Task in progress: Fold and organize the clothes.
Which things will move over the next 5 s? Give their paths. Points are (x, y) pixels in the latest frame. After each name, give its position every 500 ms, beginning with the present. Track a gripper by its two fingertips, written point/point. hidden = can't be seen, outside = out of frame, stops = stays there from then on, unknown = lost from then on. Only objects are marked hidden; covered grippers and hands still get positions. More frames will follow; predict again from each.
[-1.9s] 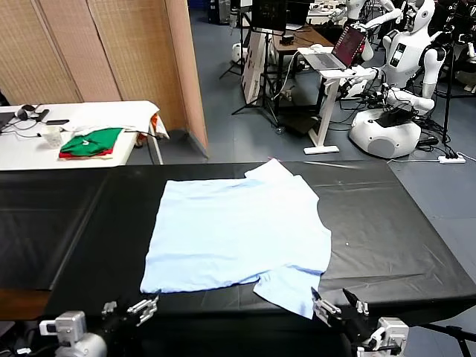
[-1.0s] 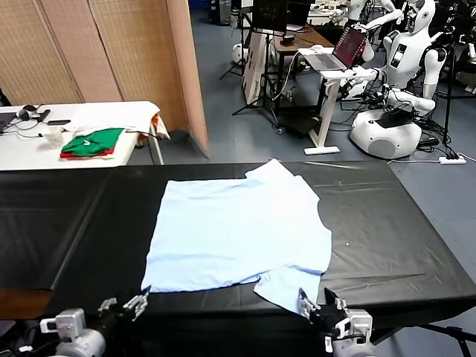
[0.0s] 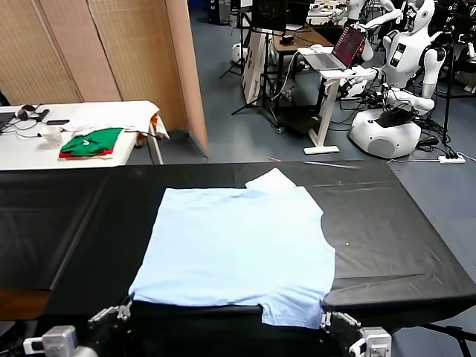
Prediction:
light blue T-shirt: (240, 248) (240, 233) (240, 224) stops
robot's left gripper: (132, 295)/(135, 294) (136, 268)/(139, 268) (148, 238)/(151, 238) (156, 232)/(158, 232) (155, 227)/(160, 228) (142, 252)/(171, 252) (141, 262)/(171, 262) (153, 261)/(160, 261) (151, 259)/(154, 259) (142, 256)/(166, 255) (152, 259)/(160, 259)
robot's right gripper: (321, 263)/(318, 263) (318, 230)/(315, 230) (313, 223)/(310, 223) (314, 224)/(312, 224) (336, 234)/(308, 237) (344, 249)/(315, 253) (326, 257)/(321, 258) (324, 258)/(322, 259) (324, 258)/(321, 259) (324, 257)/(322, 257) (328, 269)/(325, 269)

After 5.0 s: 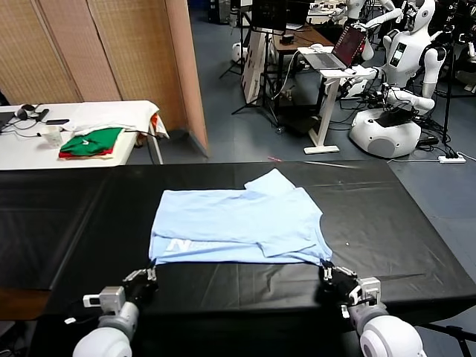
light blue T-shirt: (240, 225) (239, 241) (236, 245) (234, 250) (234, 251) (234, 251) (234, 251) (234, 251) (234, 251) (235, 250) (237, 245)
robot's left gripper: (152, 259)/(160, 259) (145, 270)/(148, 270) (136, 288)/(140, 288) (115, 286)/(151, 287) (133, 229)/(163, 230) (140, 207)/(166, 207) (140, 214)/(165, 214) (139, 217)/(164, 216) (147, 215)/(165, 214) (157, 215)/(160, 215) (152, 207)/(155, 206)
robot's right gripper: (328, 269)/(325, 269) (329, 280)/(327, 281) (338, 276)/(313, 283) (338, 227)/(309, 233) (322, 194)/(296, 198) (305, 190)/(282, 195) (296, 190)/(273, 195) (289, 195)/(273, 198) (283, 198)/(280, 199) (286, 194)/(284, 194) (297, 184)/(295, 184)

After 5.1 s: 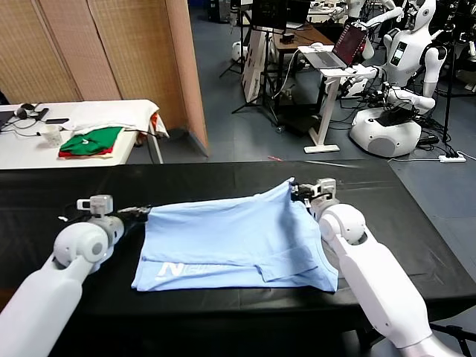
light blue T-shirt: (237, 243) (238, 248) (237, 257) (236, 258) (236, 259) (235, 259) (235, 259) (235, 259) (235, 259) (233, 254) (232, 254)
robot's left gripper: (151, 207)/(153, 207) (148, 216)/(151, 216) (144, 235)/(146, 236) (143, 247)/(146, 247) (142, 250)/(145, 251) (140, 251)/(145, 251) (124, 231)/(153, 235) (138, 231)/(165, 231) (144, 236)/(165, 235) (154, 230)/(156, 230) (150, 228)/(156, 228)
robot's right gripper: (299, 187)/(297, 187) (307, 202)/(304, 202) (310, 231)/(307, 231) (312, 244)/(309, 244) (311, 249)/(309, 250) (319, 247)/(302, 251) (334, 229)/(305, 231) (329, 224)/(302, 225) (316, 225)/(308, 225) (317, 224)/(315, 224) (331, 221)/(307, 222)

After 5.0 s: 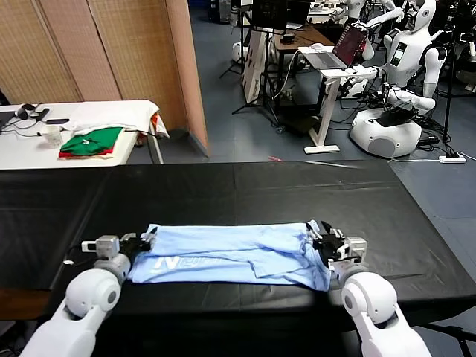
light blue T-shirt: (232, 254) (232, 254) (232, 254) (232, 254) (220, 254) (207, 253) (217, 253) (230, 253) (236, 253) stops
robot's left gripper: (150, 228)/(156, 228) (130, 237)/(157, 236) (128, 251)/(156, 248) (135, 255)/(159, 251) (144, 252)/(148, 252) (110, 237)/(114, 238) (150, 238)/(154, 238) (216, 242)/(220, 242) (254, 235)/(257, 235) (264, 234)/(267, 234) (255, 236)/(276, 235)
robot's right gripper: (331, 221)/(307, 222) (343, 229)/(313, 231) (342, 230)/(312, 232) (341, 228)/(311, 229) (341, 227)/(310, 228) (340, 227)/(310, 228) (356, 235)/(325, 235) (364, 248)/(332, 246) (366, 250)/(333, 247) (364, 251)/(332, 248) (352, 250)/(321, 249)

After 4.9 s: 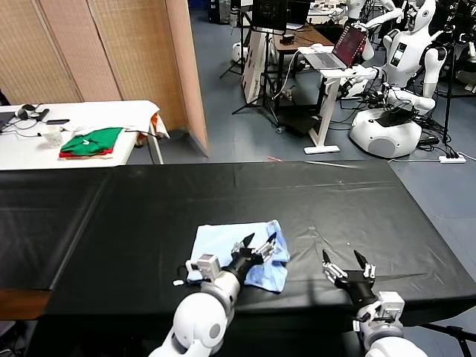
light blue T-shirt: (239, 254) (239, 254) (239, 254) (239, 254) (239, 254) (239, 254) (224, 253) (171, 245) (128, 237) (156, 240) (184, 245)
robot's left gripper: (259, 236)/(273, 236) (225, 220)/(252, 221) (180, 226)/(208, 228) (167, 233)/(195, 233) (179, 246)/(203, 243) (186, 249)/(209, 244) (200, 246)/(203, 245) (159, 238)/(163, 238) (93, 208)/(97, 209) (156, 224)/(160, 224) (216, 235)/(220, 235)
robot's right gripper: (357, 250)/(325, 249) (318, 243)/(289, 248) (298, 244)/(271, 254) (313, 235)/(283, 241) (334, 229)/(301, 233) (333, 228)/(301, 232) (333, 229)/(301, 232) (331, 230)/(300, 234) (327, 233)/(296, 237) (330, 237)/(298, 241) (316, 240)/(286, 244)

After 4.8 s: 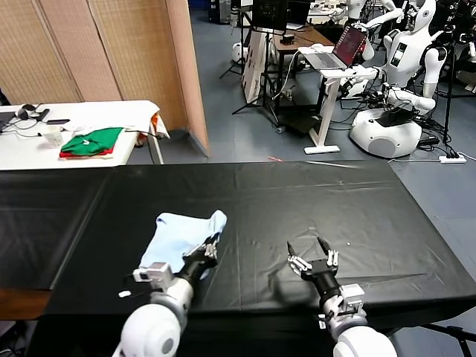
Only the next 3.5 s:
light blue T-shirt: (181, 245) (188, 246) (196, 248) (207, 250) (228, 252) (244, 251) stops
robot's left gripper: (202, 234)/(205, 234) (227, 230)/(237, 230) (199, 206)/(230, 211) (168, 203)/(200, 207) (158, 206)/(190, 209) (157, 212)/(189, 213) (150, 221)/(182, 220) (136, 247)/(169, 246)
robot's right gripper: (323, 236)/(292, 240) (296, 251)/(268, 254) (265, 254)/(239, 256) (243, 257)/(233, 257) (263, 259)/(261, 259) (292, 252)/(284, 253) (322, 246)/(292, 251) (350, 240)/(315, 244)

